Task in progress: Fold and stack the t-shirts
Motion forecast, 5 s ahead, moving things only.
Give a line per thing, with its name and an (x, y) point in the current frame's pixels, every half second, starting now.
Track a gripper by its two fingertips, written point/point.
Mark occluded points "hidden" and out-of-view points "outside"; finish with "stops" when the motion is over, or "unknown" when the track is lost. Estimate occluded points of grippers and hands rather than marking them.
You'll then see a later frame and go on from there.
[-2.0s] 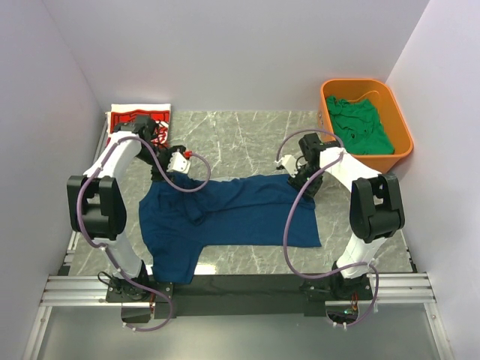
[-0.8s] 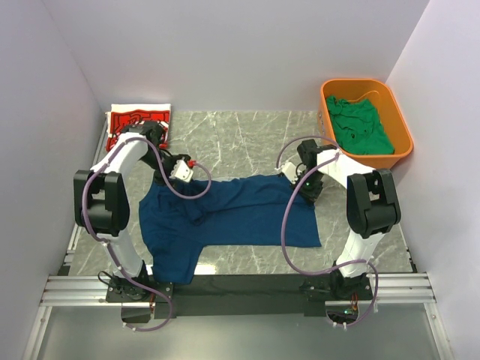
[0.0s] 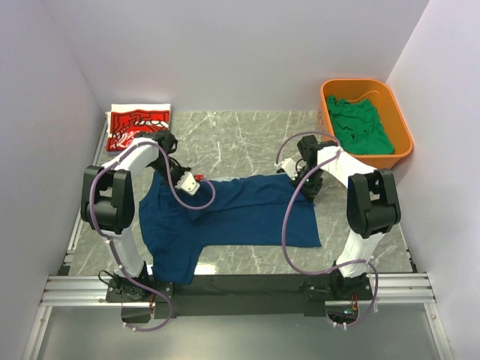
dark blue t-shirt: (221, 218) (221, 200) (222, 194) (223, 192) (223, 193) (223, 205) (223, 207) stops
robot's left gripper: (187, 189)/(186, 191) (163, 121)/(163, 121) (160, 108)/(160, 108) (176, 101)/(176, 101) (162, 111)/(162, 111) (164, 174)/(164, 174) (156, 179)/(156, 179) (157, 203)/(157, 203) (150, 176)/(154, 184) (158, 158)/(164, 164) (165, 162)/(168, 164)
robot's right gripper: (309, 201)/(309, 201) (309, 148)/(309, 148) (306, 142)/(306, 142) (308, 137)/(308, 137) (309, 141)/(309, 141) (308, 173)/(308, 173) (307, 172)/(307, 172) (311, 193)/(311, 193) (304, 174)/(309, 168) (301, 177)/(307, 172) (300, 172)/(305, 168)

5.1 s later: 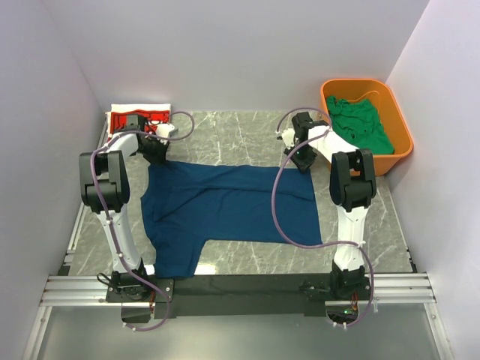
robot's left gripper: (165, 163)/(165, 163) (151, 175)/(151, 175) (146, 160)/(154, 163) (161, 178)/(167, 182) (169, 191)/(175, 196) (168, 191)/(173, 195) (176, 197)/(176, 197) (194, 213)/(194, 213) (191, 203)/(194, 207) (146, 174)/(152, 173) (147, 179)/(151, 178)
robot's right gripper: (302, 173)/(304, 171) (307, 167)/(307, 167) (300, 151)/(306, 147) (300, 183)/(304, 180) (302, 190)/(306, 186) (304, 186)/(304, 186) (305, 184)/(305, 184) (309, 179)/(309, 179) (310, 183)/(310, 183) (298, 162)/(300, 159) (291, 169)/(292, 168)

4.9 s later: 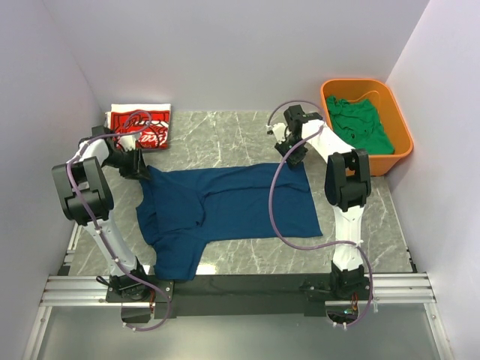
dark blue t-shirt: (221, 211) (221, 211) (221, 211) (220, 211) (220, 211) (221, 209) (221, 200) (222, 191) stops
robot's left gripper: (147, 179)/(151, 178) (149, 182)/(153, 181) (154, 183)/(154, 183) (147, 196)/(147, 196) (140, 175)/(145, 175) (152, 185)/(155, 184) (153, 167)/(156, 167) (154, 152)/(160, 152) (151, 191)/(157, 199) (158, 215)/(162, 226) (162, 218)/(165, 227)
robot's right gripper: (291, 169)/(292, 168) (291, 171)/(292, 170) (293, 173)/(293, 173) (295, 174)/(295, 174) (293, 170)/(293, 170) (291, 174)/(291, 174) (294, 165)/(294, 165) (299, 152)/(303, 149) (304, 191)/(310, 181) (307, 214)/(311, 207) (309, 217)/(310, 213)

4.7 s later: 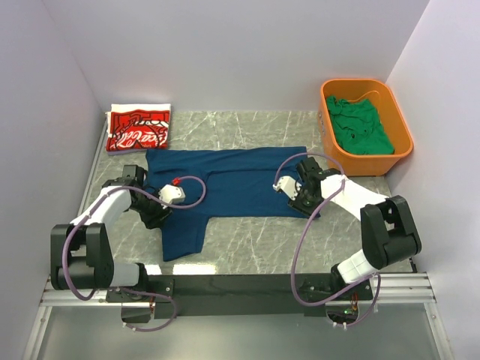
dark blue t-shirt: (222, 191) (222, 193) (221, 194) (221, 187) (222, 181) (223, 179) (223, 177) (223, 177) (223, 177) (223, 177) (225, 184)
robot's left gripper: (160, 215)/(164, 226) (165, 228)/(165, 229) (162, 235)/(162, 235) (161, 203)/(161, 203) (165, 178)/(165, 178) (166, 170)/(166, 170) (159, 167)/(165, 171) (148, 191)/(156, 195) (148, 196)/(155, 200) (147, 196)/(153, 200) (141, 208)/(141, 208)
robot's right gripper: (308, 218)/(311, 210) (310, 215)/(310, 215) (313, 212)/(313, 212) (315, 194)/(315, 194) (307, 173)/(307, 173) (306, 173)/(306, 173) (305, 173)/(310, 165) (310, 183)/(313, 178) (305, 194)/(307, 189) (306, 190)/(306, 190) (312, 200)/(312, 200)

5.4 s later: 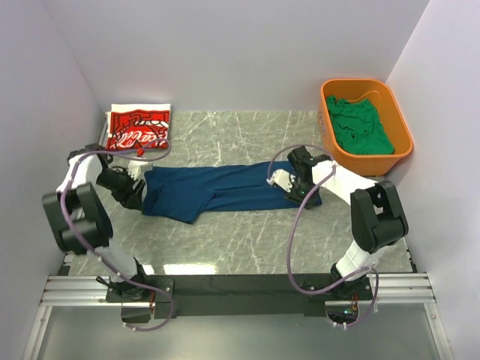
robot's left gripper: (136, 200)/(143, 208) (144, 181)/(153, 187) (130, 166)/(142, 168) (129, 166)/(141, 169) (129, 164)/(140, 166) (136, 163)/(144, 165) (164, 168)/(169, 173) (190, 183)/(193, 194) (196, 182)/(198, 191) (194, 177)/(194, 177) (180, 162)/(180, 162)
robot's right gripper: (307, 208)/(309, 201) (245, 193)/(246, 183) (191, 223)/(187, 213) (190, 228)/(185, 221) (186, 208)/(186, 208) (196, 158)/(196, 158) (211, 162)/(211, 162) (213, 167)/(213, 167) (214, 167)/(214, 167) (215, 167)/(215, 167) (211, 165)/(211, 165)

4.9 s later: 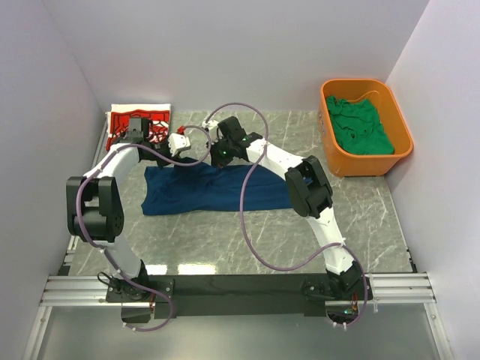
dark blue t-shirt: (229, 187) (230, 188) (230, 188) (230, 188) (231, 192) (238, 206) (245, 203) (246, 190) (241, 191) (234, 190) (228, 175)
robot's left gripper: (181, 160)/(181, 160) (171, 181)/(171, 181) (162, 181)/(165, 190) (126, 116)/(153, 126) (149, 168)/(169, 165) (174, 189)/(187, 185) (196, 167)/(206, 167) (208, 137)/(225, 140) (198, 131)/(214, 132) (214, 165)/(225, 166) (219, 144)/(228, 143)
robot's right gripper: (213, 165)/(213, 165) (209, 176)/(209, 176) (232, 174)/(235, 171) (275, 178)/(281, 173) (284, 185)/(288, 183) (288, 230)/(290, 229) (291, 219)/(293, 217) (284, 218)/(285, 217) (262, 242)/(262, 242) (247, 239)/(248, 236) (269, 207)/(272, 205)

